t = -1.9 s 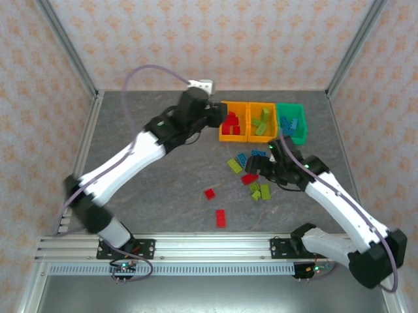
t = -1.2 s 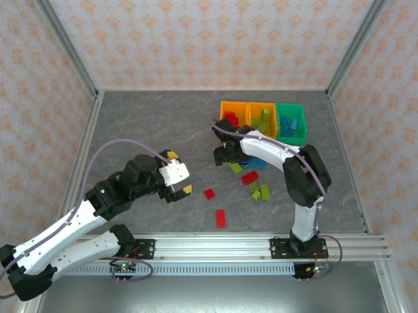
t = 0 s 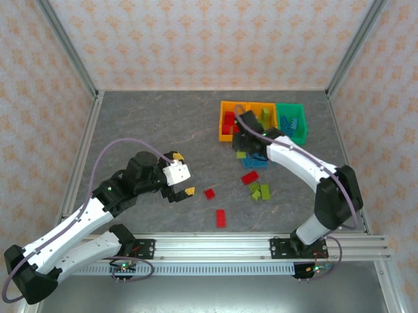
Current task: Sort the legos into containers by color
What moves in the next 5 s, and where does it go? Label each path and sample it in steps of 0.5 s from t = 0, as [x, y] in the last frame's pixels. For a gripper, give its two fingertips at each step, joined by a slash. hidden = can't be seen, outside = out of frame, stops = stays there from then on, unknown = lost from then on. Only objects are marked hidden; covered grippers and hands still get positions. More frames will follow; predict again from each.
long green brick: [241, 151] [263, 123] [261, 134] stops
small blue brick: [276, 159] [276, 159] [276, 159] [276, 159] hidden [289, 125] [288, 125] hidden [287, 125] [287, 125] hidden
robot's right gripper: [238, 142]/[244, 143] [258, 108]/[270, 111] [269, 125]/[285, 132] [267, 152]/[283, 161] [274, 161]/[279, 165] [291, 130]/[294, 133] [290, 106]/[300, 112] [279, 124]/[292, 132] [253, 154]/[274, 161] [250, 151]/[268, 155] [258, 154]/[271, 159]

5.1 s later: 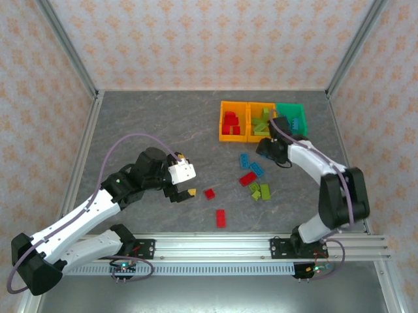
long blue brick: [266, 155] [283, 129] hidden [289, 119] [289, 119] [289, 119] hidden hidden hidden [289, 119] [289, 119]
long green brick: [265, 192] [265, 192] [265, 192] [265, 192] [265, 192] [266, 192] hidden hidden hidden [267, 127] [267, 127]
small green brick: [256, 194] [256, 194] [256, 194] [256, 194] [251, 198] [240, 211] [235, 217] hidden hidden hidden hidden
robot's left gripper: [187, 163]/[195, 189] [186, 163]/[194, 189] [186, 163]/[194, 189] [186, 163]/[194, 189] [186, 162]/[193, 188] [185, 161]/[193, 188] [185, 161]/[193, 188] [181, 160]/[190, 186] [176, 149]/[193, 167] [227, 185]/[239, 199] [233, 209]/[242, 222]
robot's right gripper: [263, 150]/[275, 155] [294, 110]/[304, 119] [289, 108]/[304, 123] [273, 166]/[288, 176] [260, 191]/[274, 198] [261, 192]/[271, 197] [269, 176]/[275, 179] [263, 114]/[268, 116] [261, 119]/[275, 125] [268, 145]/[288, 156] [273, 146]/[293, 159]

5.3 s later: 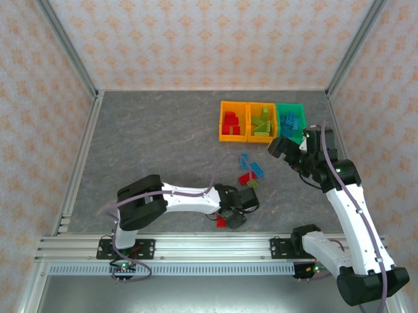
long red brick: [247, 178] hidden [247, 178] [247, 178] [247, 178] [246, 177] [243, 174] stops
small green brick: [252, 185] hidden [252, 185] [252, 185] [252, 185] [252, 185] [252, 185] [255, 168] [262, 125] stops
robot's left gripper: [232, 213]/[238, 221] [236, 195]/[241, 201] [256, 117]/[262, 120] [256, 115]/[265, 119] [238, 104]/[250, 109] [196, 143]/[211, 165] [180, 168]/[186, 196] [179, 165]/[187, 192] [180, 163]/[188, 190] [181, 164]/[189, 191] [184, 167]/[191, 194]
robot's right gripper: [273, 147]/[293, 160] [272, 153]/[292, 166] [275, 155]/[293, 169] [276, 155]/[295, 169] [272, 163]/[291, 176] [246, 182]/[266, 185] [247, 184]/[259, 184] [252, 169]/[259, 169] [263, 115]/[269, 118] [263, 121]/[274, 127] [239, 155]/[253, 156]

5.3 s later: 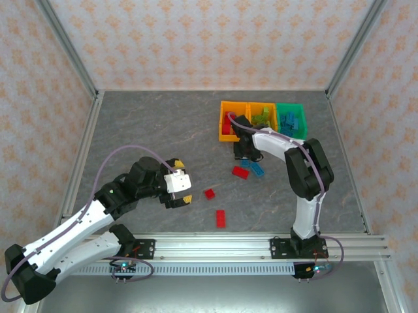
long blue brick: [245, 160] [259, 143] [283, 122] hidden [287, 115] stops
small red brick: [209, 194] [209, 194] [209, 194] [209, 194] [209, 194] [209, 194] hidden hidden hidden [234, 120] [234, 120]
robot's left gripper: [184, 168]/[191, 194] [184, 168]/[191, 194] [184, 169]/[191, 196] [181, 160]/[192, 186] [185, 151]/[202, 160] [209, 187]/[219, 196] [208, 192]/[213, 196] [225, 140]/[231, 143] [234, 111]/[241, 113] [224, 117]/[235, 121] [194, 144]/[208, 161]
robot's right gripper: [240, 156]/[248, 156] [251, 142]/[257, 143] [294, 105]/[301, 108] [288, 115]/[301, 123] [239, 168]/[254, 173] [237, 181]/[252, 186] [239, 183]/[255, 188] [251, 171]/[265, 178] [254, 171]/[268, 179] [253, 171]/[268, 179] [235, 174]/[254, 182]

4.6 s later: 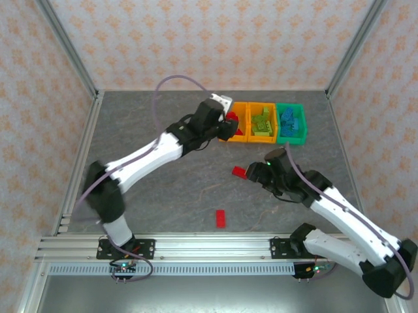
long red brick: [240, 172] hidden hidden hidden [234, 119] [234, 121] [236, 124] [236, 124] [236, 124] hidden hidden
long red brick: [221, 218] [221, 218] [221, 218] [221, 218] [221, 218] [221, 218] [221, 218] [221, 218] [225, 215] [235, 155] [235, 143]
robot's left gripper: [222, 119]/[234, 123] [188, 152]/[202, 175] [180, 169]/[188, 197] [179, 169]/[187, 197] [179, 168]/[187, 196] [178, 168]/[187, 196] [179, 168]/[187, 196] [180, 169]/[188, 197] [179, 169]/[187, 197] [179, 166]/[189, 192] [177, 160]/[190, 184]
robot's right gripper: [250, 172]/[266, 181] [232, 171]/[251, 180] [229, 167]/[247, 175] [234, 157]/[247, 163] [234, 108]/[244, 116] [230, 99]/[245, 111] [224, 158]/[245, 162] [212, 215]/[230, 212] [222, 211]/[229, 211] [233, 152]/[239, 153] [237, 103]/[245, 104]

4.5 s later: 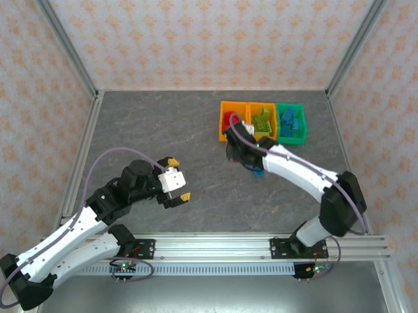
long blue brick: [257, 169] [257, 169] [257, 169] [257, 169] [257, 169] [264, 158] [282, 131] [285, 122] [284, 119] stops
long red brick: [235, 155] [235, 143] [235, 131] [234, 119] stops
robot's left gripper: [179, 166]/[189, 192] [177, 159]/[190, 184] [174, 158]/[188, 182] [175, 158]/[188, 183] [176, 159]/[189, 184] [176, 159]/[189, 184] [177, 160]/[189, 185] [176, 161]/[188, 186] [171, 158]/[186, 181] [135, 151]/[160, 157] [125, 150]/[148, 149]
robot's right gripper: [233, 150]/[239, 151] [237, 103]/[245, 104] [238, 102]/[252, 103] [259, 146]/[282, 148] [248, 170]/[266, 170] [251, 169]/[257, 169] [281, 130]/[287, 132] [287, 115]/[296, 120] [297, 121]/[311, 129] [296, 149]/[315, 158] [287, 144]/[309, 152]

